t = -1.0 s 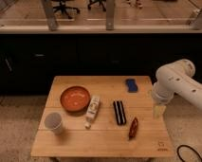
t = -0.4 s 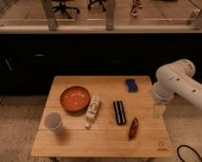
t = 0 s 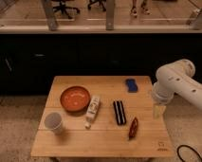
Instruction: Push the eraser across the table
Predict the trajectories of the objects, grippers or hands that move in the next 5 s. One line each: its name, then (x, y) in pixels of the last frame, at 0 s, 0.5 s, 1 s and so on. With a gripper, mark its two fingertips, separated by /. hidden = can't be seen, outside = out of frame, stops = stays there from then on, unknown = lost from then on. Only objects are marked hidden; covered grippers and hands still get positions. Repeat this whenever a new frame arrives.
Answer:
robot's right gripper: (156, 116)/(150, 93) (156, 116)/(150, 93) (156, 116)/(150, 93) (153, 115)/(147, 93) (150, 115)/(145, 92) (148, 114)/(142, 92) (146, 114)/(141, 92) (144, 112)/(139, 94) (141, 107)/(138, 98) (138, 102)/(137, 101) (137, 103)/(137, 101)

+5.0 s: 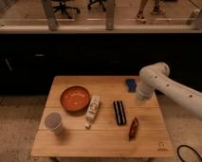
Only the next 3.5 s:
black striped eraser: (120, 113) (120, 113) (120, 113) (120, 113) (120, 113) (119, 113) (118, 114) (114, 116)
robot's right gripper: (137, 103)/(137, 101) (136, 103)/(136, 102) (135, 103)/(135, 102) (134, 104)/(134, 103) (130, 105)/(130, 104) (125, 107)/(125, 106) (122, 109)/(122, 108) (117, 111)/(117, 110)

